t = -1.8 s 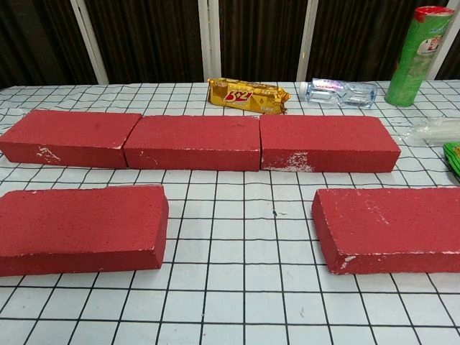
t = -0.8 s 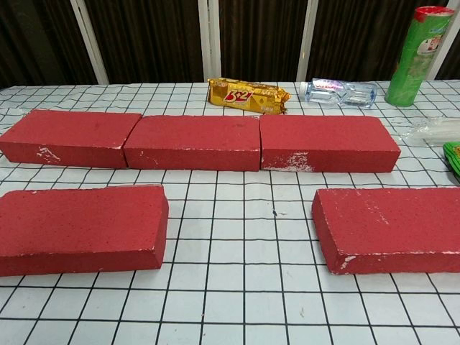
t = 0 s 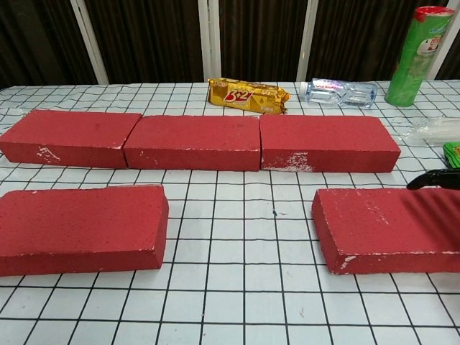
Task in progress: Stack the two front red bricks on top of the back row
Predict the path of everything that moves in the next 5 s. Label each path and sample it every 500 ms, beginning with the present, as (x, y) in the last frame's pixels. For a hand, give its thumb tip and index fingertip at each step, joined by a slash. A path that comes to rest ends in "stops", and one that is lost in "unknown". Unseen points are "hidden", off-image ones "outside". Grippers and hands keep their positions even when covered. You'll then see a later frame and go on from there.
red brick with chipped paint: (413, 229) (413, 229) (413, 229) (412, 227) (411, 226) (410, 198) (382, 112) (288, 82) (262, 96) (252, 112) (254, 118)
right robot hand: (459, 262)/(408, 188) (440, 256)/(385, 182) (427, 255)/(371, 182) (421, 256)/(368, 185) (415, 254)/(367, 186) (415, 226)/(367, 157) (375, 132)/(340, 75) (278, 98)/(253, 52) (250, 109)/(233, 69) (241, 124)/(224, 86) (244, 129)/(228, 90)

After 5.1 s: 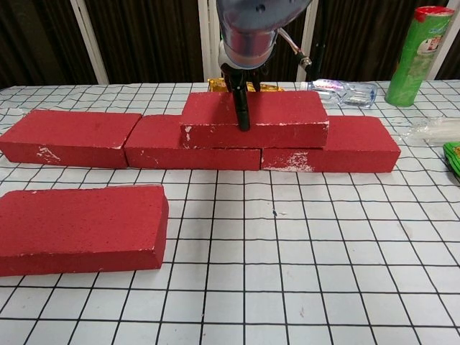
right robot hand: (244, 130)/(229, 91) (246, 131)/(230, 93) (244, 132)/(229, 92) (236, 125)/(221, 84) (308, 60)/(295, 0) outside outside outside outside outside outside
left robot hand: outside outside outside outside outside outside outside (0, 230)/(1, 141) (0, 252)/(48, 164) (37, 264)/(97, 175) (52, 257)/(99, 172)

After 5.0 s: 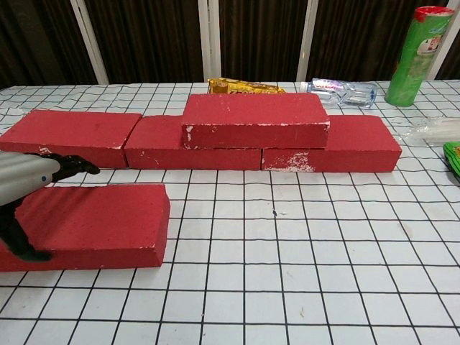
red brick: (70, 226) (70, 223) (71, 222) (73, 220) (74, 211) (77, 168) (82, 108) (70, 85) (70, 81) (85, 99) (99, 107)
left robot hand: (52, 257)/(99, 172) (41, 251)/(87, 171) (43, 249)/(90, 172) (49, 247)/(92, 178) (47, 236)/(92, 171) (38, 189)/(93, 129) (43, 124)/(96, 72) (35, 99)/(85, 54) (39, 92)/(83, 52) (60, 109)/(99, 71) (77, 117)/(113, 79)

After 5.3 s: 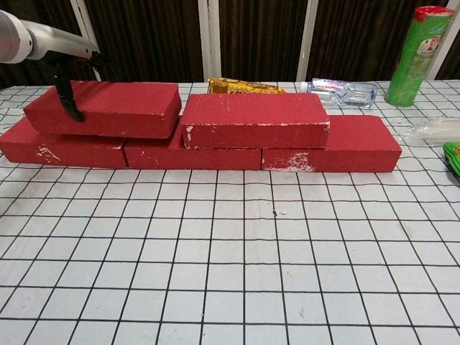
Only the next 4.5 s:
red brick: (104, 110) (113, 113) (116, 114) (118, 115) (116, 116) (117, 117) stops
left robot hand: (83, 120)/(118, 81) (93, 124)/(126, 85) (96, 126)/(129, 86) (98, 127)/(129, 86) (97, 128)/(127, 88) (99, 129)/(128, 88) (102, 130)/(131, 89) (103, 132)/(133, 84) (68, 122)/(115, 61) outside

